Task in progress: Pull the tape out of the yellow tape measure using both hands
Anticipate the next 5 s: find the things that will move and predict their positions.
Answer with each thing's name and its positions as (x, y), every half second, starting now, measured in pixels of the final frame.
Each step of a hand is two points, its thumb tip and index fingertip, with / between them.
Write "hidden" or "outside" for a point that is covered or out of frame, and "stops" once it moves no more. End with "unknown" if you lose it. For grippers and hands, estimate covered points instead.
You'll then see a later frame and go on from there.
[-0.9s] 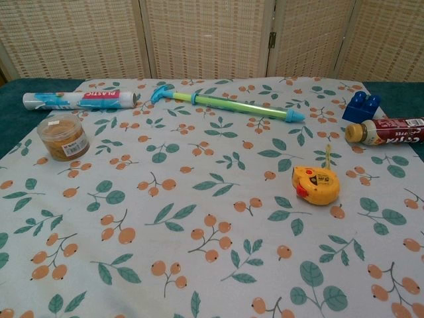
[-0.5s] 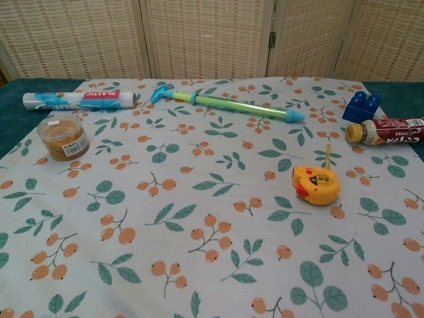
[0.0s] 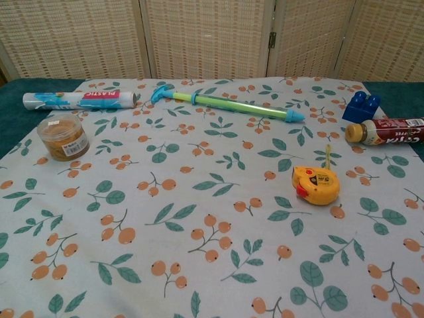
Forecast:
yellow tape measure: (316, 185) (316, 185) (316, 185) (316, 187) (315, 187) (314, 186) (313, 184) (312, 183) (285, 152) (237, 105) (214, 81)
left robot hand: outside outside outside outside outside outside outside outside (7, 115)/(37, 34) (71, 94)/(106, 22) (127, 88)/(163, 28)
right robot hand: outside (386, 172)/(360, 138) (329, 175)/(316, 157) (319, 181)/(308, 163) (329, 188)/(308, 153) (333, 197)/(305, 150) (327, 200)/(301, 159) (324, 200)/(302, 164) (295, 173)/(277, 133) (244, 131)/(234, 83) (218, 110)/(213, 60)

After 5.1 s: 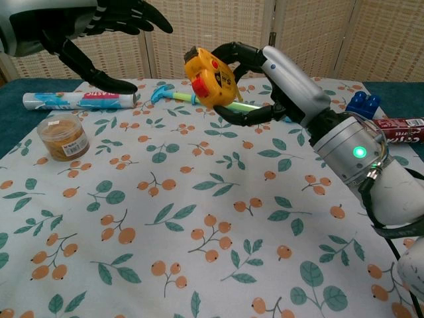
yellow tape measure: (211, 78) (211, 84) (209, 89) (208, 94) (209, 98) (211, 99) (221, 96) (242, 88) (285, 75) (316, 67) (327, 64)
left robot hand: (136, 89)/(171, 30) (154, 93)/(185, 40) (159, 101)/(190, 54) (161, 106)/(189, 67) (161, 106)/(180, 77) (163, 95)/(168, 81) (157, 82)/(156, 78) (139, 78)/(139, 74) (100, 65)/(98, 60) (63, 57)/(61, 51) (48, 55)/(45, 49)
right robot hand: (215, 107)/(211, 56) (215, 113)/(208, 62) (214, 119)/(206, 66) (214, 123)/(204, 71) (215, 125)/(204, 74) (217, 125)/(206, 75) (227, 122)/(215, 73) (249, 112)/(237, 65) (292, 99)/(280, 53) (322, 91)/(313, 45) (332, 88)/(323, 42)

